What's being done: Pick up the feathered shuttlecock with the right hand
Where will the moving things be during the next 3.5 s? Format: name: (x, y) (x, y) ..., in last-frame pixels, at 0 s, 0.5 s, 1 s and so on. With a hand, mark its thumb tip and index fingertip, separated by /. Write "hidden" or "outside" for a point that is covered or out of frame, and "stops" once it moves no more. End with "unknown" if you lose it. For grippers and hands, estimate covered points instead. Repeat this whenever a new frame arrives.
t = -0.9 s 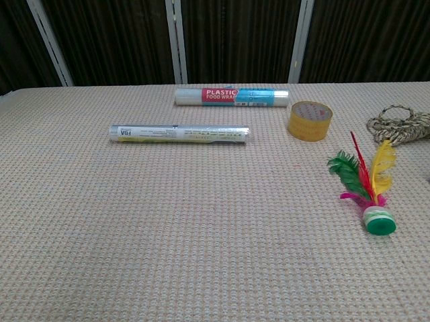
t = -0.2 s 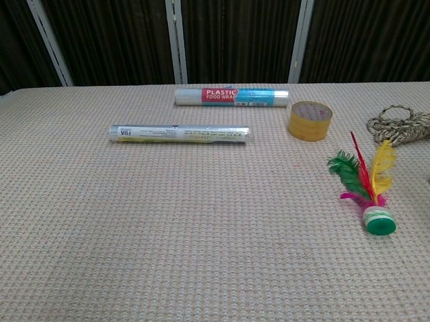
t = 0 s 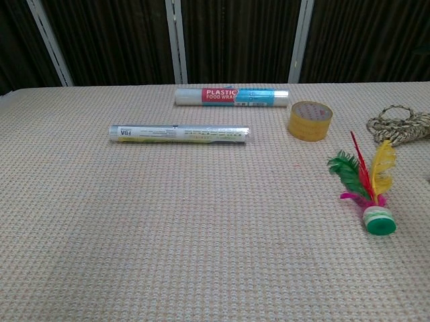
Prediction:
colorful feathered shuttlecock: (369, 187) (369, 187) (369, 187) (370, 189) (384, 190) (412, 189) (426, 243) (427, 258)
right robot hand: outside (394, 162)/(357, 137) (390, 163)/(355, 142) (390, 176)/(356, 159) (392, 170)/(376, 160) outside outside outside

